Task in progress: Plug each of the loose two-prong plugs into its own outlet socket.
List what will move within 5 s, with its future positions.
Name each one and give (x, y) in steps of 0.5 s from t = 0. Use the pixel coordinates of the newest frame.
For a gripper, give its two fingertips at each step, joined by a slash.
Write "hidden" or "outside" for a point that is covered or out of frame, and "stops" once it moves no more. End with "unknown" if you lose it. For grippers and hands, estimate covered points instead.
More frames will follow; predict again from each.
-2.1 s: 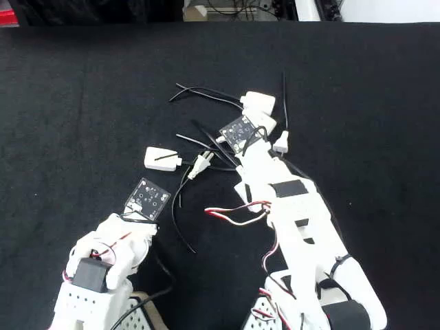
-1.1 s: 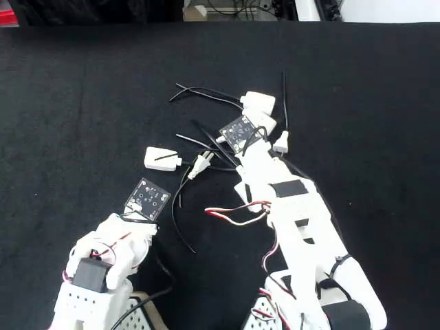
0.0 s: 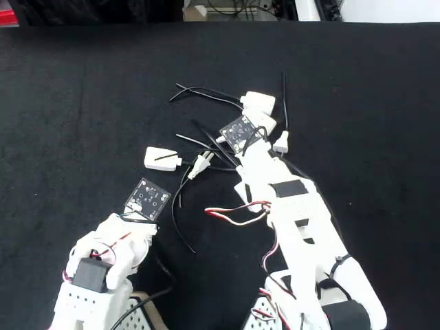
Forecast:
white outlet socket with black cord: (163, 159) (163, 159) (163, 159) (163, 159) (163, 159) (163, 159) (163, 159) (163, 159) (163, 159) (151, 159) (137, 159)
white two-prong plug with curved black cord: (200, 166) (200, 166) (200, 166) (200, 166) (200, 166) (200, 166) (200, 166) (200, 166) (200, 166) (194, 174) (185, 185)
white two-prong plug with straight black cord: (247, 179) (247, 179) (247, 179) (241, 186) (236, 192) (236, 192) (236, 192) (236, 192) (236, 192) (217, 205) (193, 220)
left gripper: (148, 232)/(141, 229) (148, 232)/(141, 229) (148, 232)/(141, 229) (148, 232)/(141, 229) (148, 232)/(141, 229) (141, 219)/(132, 212) (134, 185)/(120, 176) (141, 144)/(120, 151) (151, 140)/(137, 160) (147, 143)/(133, 159) (140, 145)/(122, 154)
right gripper: (245, 184)/(258, 177) (245, 184)/(258, 177) (245, 184)/(258, 177) (236, 190)/(250, 182) (233, 191)/(249, 181) (258, 178)/(275, 171) (268, 177)/(286, 171) stops

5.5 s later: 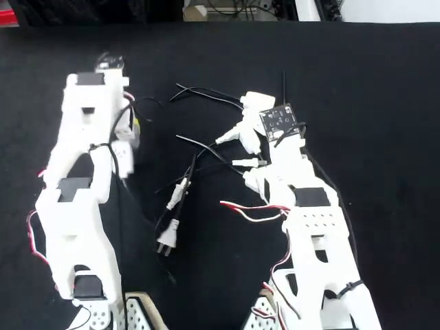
white outlet socket with black cord: (122, 159) hidden hidden hidden hidden (145, 175) stops
white two-prong plug with curved black cord: (177, 195) (176, 195) (175, 195) (175, 195) (177, 197) (183, 203) stops
white two-prong plug with straight black cord: (168, 236) (162, 237) (157, 238) stops
left gripper: (133, 147)/(112, 149) (152, 165)/(131, 159) (171, 182)/(151, 169) (172, 192)/(152, 174) (167, 199)/(149, 178) (166, 198)/(146, 177) (162, 187)/(141, 173) (147, 195)/(125, 183) (132, 203)/(108, 194) (121, 210)/(95, 203) (122, 212)/(98, 208)
right gripper: (268, 177)/(286, 171) (268, 177)/(286, 171) (268, 177)/(286, 171) (268, 177)/(286, 171) (268, 177)/(286, 171) (268, 177)/(286, 171) (265, 177)/(283, 171) (252, 180)/(270, 172) (239, 182)/(257, 172) (232, 182)/(250, 171) (248, 170)/(266, 163)

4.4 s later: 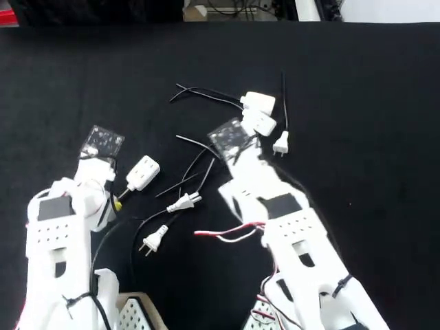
white two-prong plug with straight black cord: (282, 142) (282, 142) (282, 142) (282, 142) (282, 142) (282, 142) (282, 142) (285, 144) (289, 148) stops
left gripper: (120, 209)/(95, 202) (121, 212)/(98, 207) (123, 214)/(101, 211) (124, 217)/(104, 216) stops
right gripper: (228, 184)/(246, 173) (245, 172)/(263, 165) (261, 160)/(280, 157) (277, 148)/(297, 148) (276, 145)/(296, 145) (274, 141)/(294, 141) (277, 140)/(291, 140) (280, 141)/(292, 140) (282, 142)/(295, 140) stops

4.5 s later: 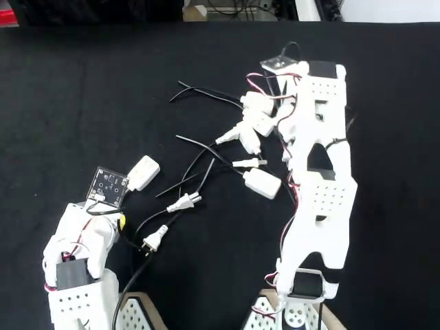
white two-prong plug with straight black cord: (289, 150) (288, 150) (288, 150) (288, 151) (288, 151) (288, 151) (286, 151) (286, 150) (289, 143) (247, 150) (210, 162)
right gripper: (281, 143)/(297, 141) (281, 145)/(296, 142) (281, 146)/(295, 144) (280, 145)/(295, 142) (280, 144)/(297, 141) (279, 148)/(296, 144) (280, 150)/(293, 146) (280, 149)/(291, 146) (283, 143)/(294, 140) (242, 153)/(253, 146) (205, 166)/(215, 158)

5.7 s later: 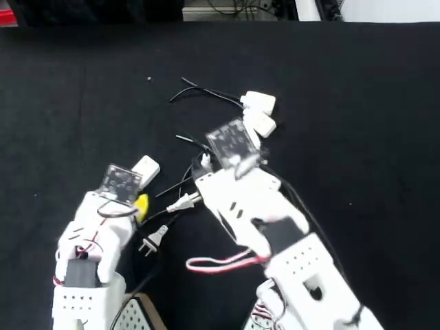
white two-prong plug with straight black cord: (206, 162) (203, 166) (192, 179) (182, 180) (172, 180) (165, 180) (164, 180) (175, 180) (171, 175) (155, 166) (148, 163)
left gripper: (146, 195)/(121, 188) (193, 195)/(164, 179) (178, 190)/(153, 181) (170, 190)/(145, 182) (162, 189)/(137, 184) (157, 188)/(131, 184) (157, 185)/(129, 182) (126, 183)/(95, 185) (98, 193)/(71, 197) (89, 209)/(69, 211) (85, 215)/(69, 217)
right gripper: (196, 161)/(208, 155) (191, 159)/(204, 156) (176, 172)/(189, 168) (168, 174)/(180, 170) (160, 177)/(171, 171) (154, 181)/(165, 175) (155, 186)/(166, 179) (168, 185)/(178, 177) (165, 179)/(175, 171) (150, 170)/(159, 162) (143, 167)/(153, 159)

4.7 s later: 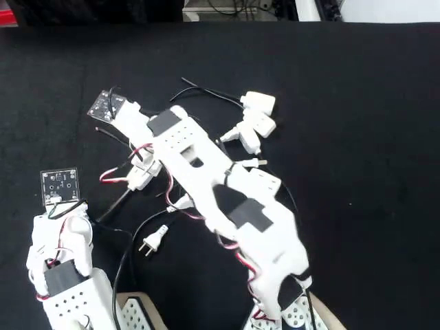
left gripper: (85, 215)/(69, 217) (85, 215)/(69, 217) (85, 215)/(69, 217) (85, 215)/(69, 217) (85, 215)/(69, 217) (106, 200)/(84, 201) (146, 198)/(120, 192) (156, 191)/(128, 185) (156, 186)/(129, 181) (158, 176)/(133, 172) (155, 158)/(131, 156)
right gripper: (144, 166)/(153, 159) (143, 167)/(153, 159) (142, 168)/(152, 160) (141, 168)/(154, 158) (145, 155)/(162, 141) (222, 148)/(241, 134) (265, 163)/(286, 157) (269, 169)/(290, 164) (269, 170)/(291, 166) stops

